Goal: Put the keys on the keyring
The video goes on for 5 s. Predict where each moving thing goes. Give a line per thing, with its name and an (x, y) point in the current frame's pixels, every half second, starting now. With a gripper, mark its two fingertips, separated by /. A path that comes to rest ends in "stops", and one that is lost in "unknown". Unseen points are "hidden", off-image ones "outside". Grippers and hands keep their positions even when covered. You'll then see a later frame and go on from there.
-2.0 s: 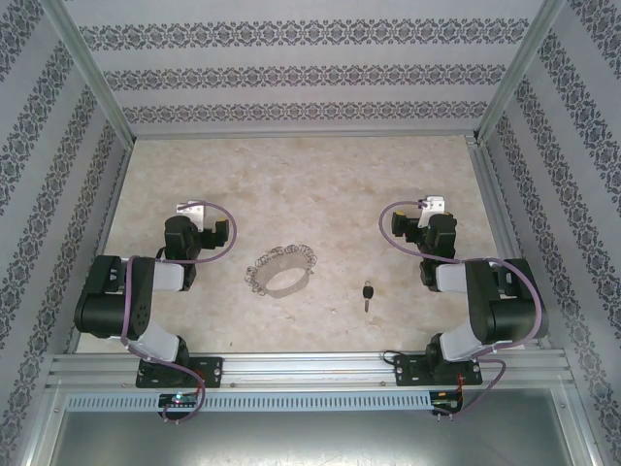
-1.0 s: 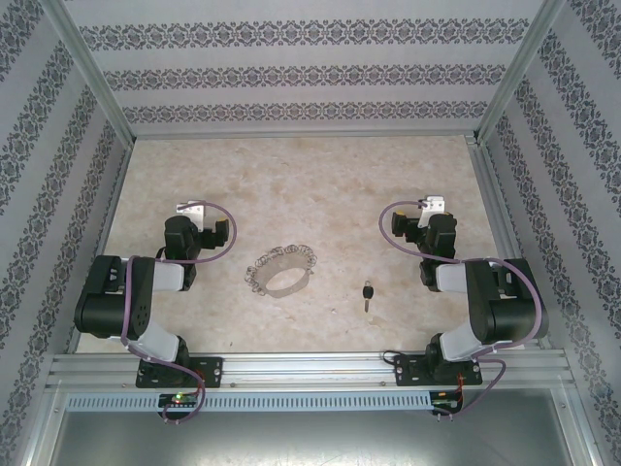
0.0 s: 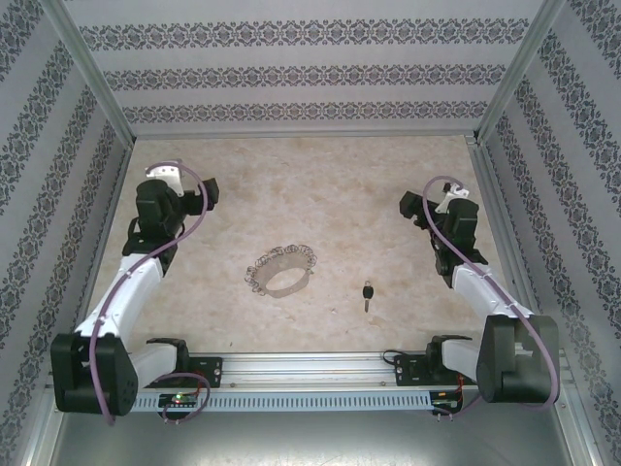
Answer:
robot's left gripper: (176, 184)/(210, 181) (233, 219)/(258, 219) (243, 245)/(269, 245) (241, 242)/(268, 243) (241, 242)/(268, 243) (241, 242)/(268, 242) (249, 243)/(275, 245) (289, 265)/(304, 275) (299, 269)/(308, 276) (307, 268)/(315, 275) (311, 270)/(316, 275)
robot's right gripper: (409, 194)/(434, 204) (331, 247)/(345, 248) (307, 266)/(317, 268) (298, 279)/(311, 280) (298, 282)/(312, 283) (299, 272)/(313, 274) (306, 263)/(319, 265) (330, 251)/(357, 257) (358, 240)/(386, 247) stops

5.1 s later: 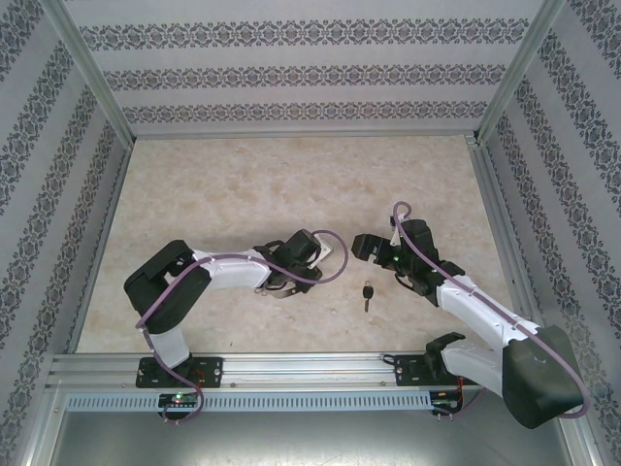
metal keyring holder with small rings: (281, 271) (283, 272) (283, 266) (298, 257) (315, 242) (315, 245) (314, 249) (313, 247) (315, 245) (317, 244) (317, 249)
robot's left gripper: (311, 271)/(316, 275) (315, 271)/(316, 271) (315, 261)/(315, 261) (310, 239)/(311, 239) (313, 225)/(313, 225) (313, 225)/(313, 226) (312, 226)/(312, 227) (311, 223)/(312, 224) (313, 224)/(313, 224) stops
robot's right gripper: (356, 243)/(383, 251) (355, 244)/(382, 251) (349, 247)/(367, 250) (331, 237)/(335, 236) (315, 222)/(319, 220) (315, 220)/(317, 219) (315, 222)/(317, 221) (315, 226)/(317, 225) (315, 226)/(317, 224) (316, 225)/(318, 223) (319, 222)/(321, 220)

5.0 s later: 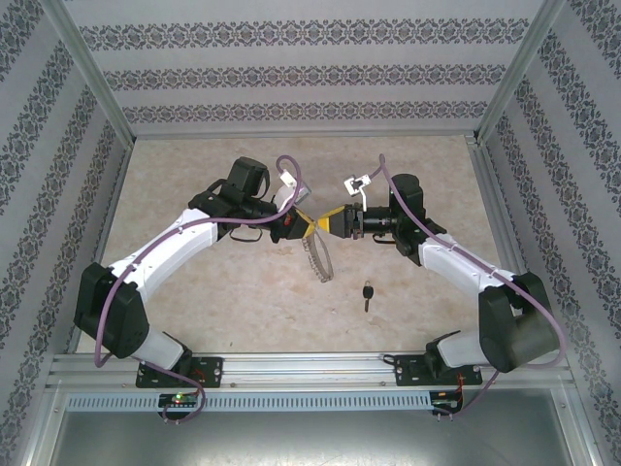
metal keyring holder with small rings: (317, 249) (315, 248) (313, 246) (313, 241) (313, 236) (313, 230) (312, 227) stops
robot's left gripper: (314, 229)/(314, 229) (314, 228)/(314, 228) (315, 228)/(315, 228) (312, 224)/(314, 229) (296, 203)/(300, 210) (303, 201)/(305, 206) (306, 199)/(309, 204) (306, 196)/(308, 201) (309, 195)/(310, 199) stops
robot's right gripper: (319, 222)/(321, 220) (317, 223)/(318, 222) (316, 225)/(316, 223) (316, 225)/(316, 225) (317, 220)/(317, 220) (317, 206)/(317, 206) (314, 195)/(314, 195) stops

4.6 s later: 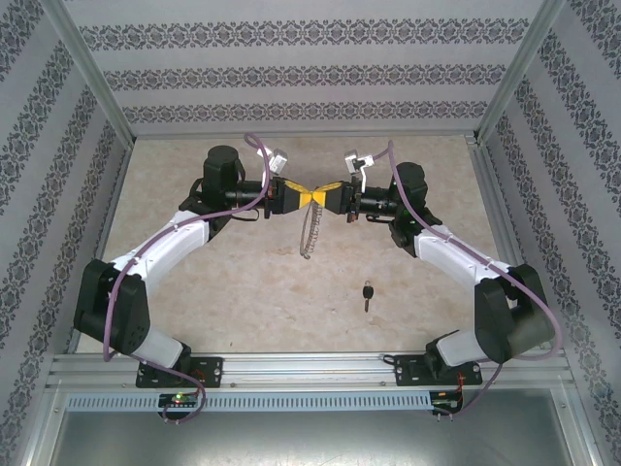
metal keyring holder with small rings: (311, 224) (312, 224) (310, 224) (302, 231) (299, 233) (301, 230) (302, 230) (303, 230) (304, 230) (307, 230) (310, 229)
black-headed key: (368, 296) (368, 296) (368, 296) (368, 296) (368, 296) (368, 296) (368, 296) (368, 296) (365, 290) (352, 262) (339, 233)
robot's left gripper: (311, 196)/(311, 198) (311, 196)/(311, 197) (309, 199)/(309, 199) (301, 211)/(301, 212) (299, 210)/(299, 210) (297, 207)/(297, 207) (299, 210)/(299, 210) (300, 208)/(300, 209) (300, 208)/(300, 209) (305, 210)/(305, 210) (310, 211)/(310, 211)
robot's right gripper: (314, 195)/(314, 195) (313, 194)/(313, 194) (316, 190)/(319, 185) (339, 187)/(346, 185) (336, 209)/(346, 211) (360, 256)/(374, 258) (363, 276)/(373, 276) (365, 283)/(373, 283) (368, 284)/(369, 284) (359, 250)/(360, 250) (339, 215)/(339, 215)

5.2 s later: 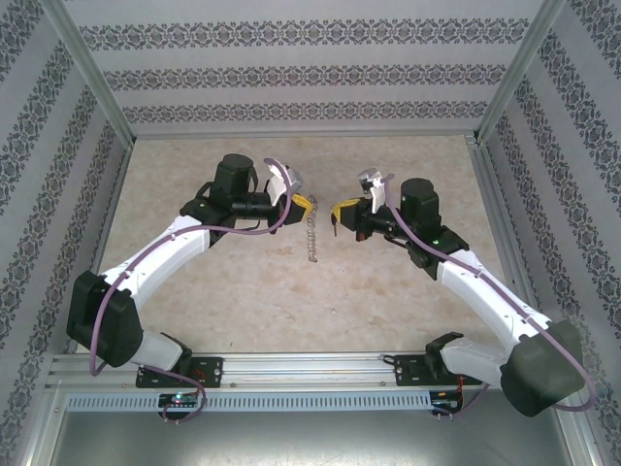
black-headed key: (334, 221) (321, 218) (320, 220) (321, 224) (319, 224) (320, 223) (319, 222) (320, 222) (321, 224) stops
robot's right gripper: (335, 209)/(335, 209) (323, 207)/(323, 207) (318, 209)/(318, 208) (316, 209)/(316, 209) (318, 210)/(318, 210) (323, 213)/(323, 213) (327, 214)/(332, 209) (329, 213)/(334, 207) (325, 217)/(325, 217) (323, 226)/(326, 223) (331, 219)/(334, 215)

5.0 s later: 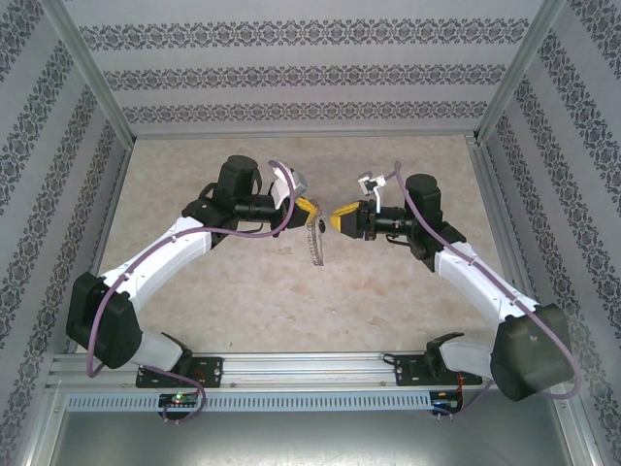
metal keyring holder with small rings: (315, 233) (316, 238) (318, 239) (319, 231) (319, 222) (319, 213) (320, 206) stops
black-headed key: (322, 228) (323, 229) (323, 228) (328, 221) (329, 211) (329, 201) (329, 192) (328, 193) stops
robot's left gripper: (316, 213)/(316, 213) (316, 214)/(316, 214) (317, 215)/(317, 215) (321, 210)/(321, 210) (325, 185)/(325, 185) (323, 177)/(323, 177) stops
robot's right gripper: (331, 220)/(334, 215) (322, 215)/(325, 210) (320, 215)/(323, 211) (324, 209)/(327, 204) (339, 179)/(342, 173) (330, 169)/(332, 165) (324, 171)/(326, 167) (332, 187)/(335, 182) (329, 198)/(332, 193) (326, 197)/(328, 195) (324, 200)/(324, 200)

